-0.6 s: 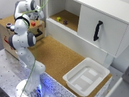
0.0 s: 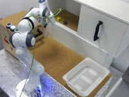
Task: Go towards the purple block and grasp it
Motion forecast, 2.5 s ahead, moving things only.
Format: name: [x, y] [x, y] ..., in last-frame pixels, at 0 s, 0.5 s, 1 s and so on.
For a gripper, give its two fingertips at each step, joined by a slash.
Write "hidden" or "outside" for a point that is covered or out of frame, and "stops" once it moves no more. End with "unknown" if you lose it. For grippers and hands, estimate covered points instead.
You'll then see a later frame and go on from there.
gripper: [53, 24]/[49, 20] [61, 23]/[57, 19] [67, 22]/[62, 19] [68, 22]/[63, 19] [67, 21]/[63, 20] [64, 18]/[62, 17]

